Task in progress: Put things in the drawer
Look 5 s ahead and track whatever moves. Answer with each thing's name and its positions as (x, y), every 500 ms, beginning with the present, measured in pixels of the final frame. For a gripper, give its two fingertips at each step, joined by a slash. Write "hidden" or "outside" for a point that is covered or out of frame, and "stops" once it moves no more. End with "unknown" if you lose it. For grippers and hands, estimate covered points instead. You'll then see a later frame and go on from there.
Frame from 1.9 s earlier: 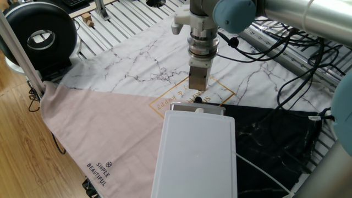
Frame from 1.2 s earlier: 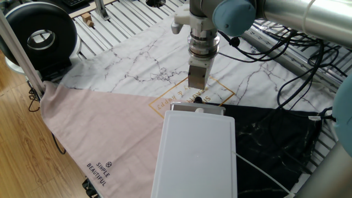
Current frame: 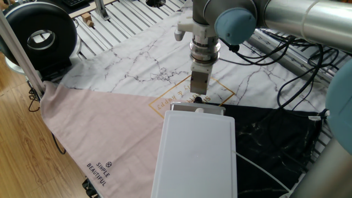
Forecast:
translucent grey drawer with black knob: (197, 134) (197, 134) (197, 134) (197, 134) (197, 134) (197, 134) (196, 135) (196, 137) (196, 140) (196, 142) hidden
gripper: (201, 89)/(202, 88) (205, 96)/(206, 95) (201, 95)/(202, 94) (202, 95)/(202, 93) (202, 93)/(202, 92) (200, 94)/(200, 92) (199, 96)/(199, 95) (198, 98)/(198, 96) stops

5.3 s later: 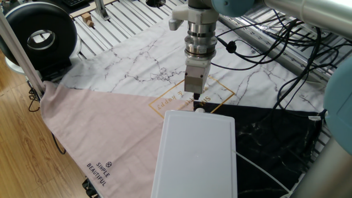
gripper: (197, 97)/(197, 96) (198, 99)/(199, 98) (200, 105)/(200, 104) (200, 108)/(200, 107) (199, 110)/(200, 108) (197, 112)/(198, 111) (196, 114)/(197, 113) (195, 115)/(195, 114) (196, 114)/(196, 113) (197, 106)/(198, 105) (194, 111)/(194, 110)

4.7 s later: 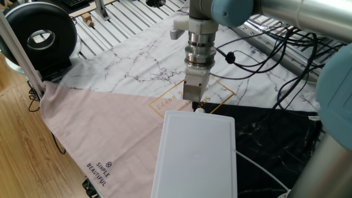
gripper: (195, 107)/(196, 106) (195, 116)/(196, 115) (198, 120)/(199, 119) (199, 122)/(200, 121) (198, 123)/(199, 122) (196, 124)/(197, 123) (193, 126)/(194, 125) (197, 115)/(198, 114) (181, 82)/(182, 81) (172, 49)/(173, 48) (168, 45)/(169, 45)

